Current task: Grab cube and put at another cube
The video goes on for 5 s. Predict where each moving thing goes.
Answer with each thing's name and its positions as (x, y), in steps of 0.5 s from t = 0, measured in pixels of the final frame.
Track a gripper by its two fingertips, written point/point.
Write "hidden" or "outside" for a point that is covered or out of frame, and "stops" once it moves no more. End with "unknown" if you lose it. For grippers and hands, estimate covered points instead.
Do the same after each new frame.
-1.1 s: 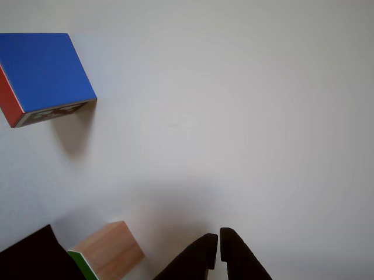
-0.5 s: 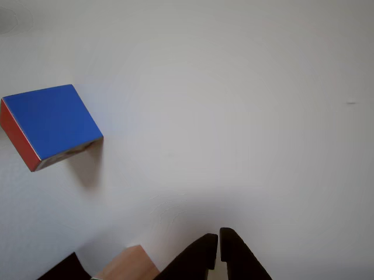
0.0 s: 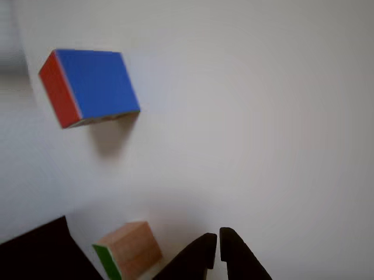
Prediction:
wooden cube with green face: (129, 254) (141, 193) (145, 145) (143, 140) (148, 188) (125, 228) (147, 247) (161, 241) stops
cube with red and blue faces: (89, 88) (171, 15) hidden hidden hidden hidden hidden hidden hidden (199, 44) (157, 124)
black gripper: (212, 234)/(224, 228) (123, 227)/(225, 226) (56, 235)/(226, 224) (50, 235)/(226, 224) (43, 240)/(226, 224) (23, 260)/(226, 224) (70, 232)/(226, 224) (92, 229)/(226, 224) stops

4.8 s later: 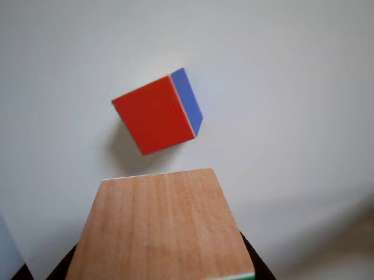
wooden cube with green face: (161, 242) (161, 242) (161, 242) (161, 242) (161, 242) (159, 242) (146, 247) (149, 157) (177, 91) (131, 98) (66, 122)
cube with red and blue faces: (160, 111) (153, 143) (160, 163) (155, 169) (157, 172) (167, 170) (167, 170) (174, 117) (206, 76) (169, 83) (112, 101)
black gripper: (92, 229)/(226, 224) (92, 229)/(226, 224) (92, 229)/(226, 224) (92, 229)/(226, 224) (92, 229)/(226, 224) (90, 229)/(226, 224) (56, 235)/(227, 224) (42, 237)/(225, 223) (86, 229)/(225, 224) (130, 228)/(225, 226) (171, 231)/(225, 227)

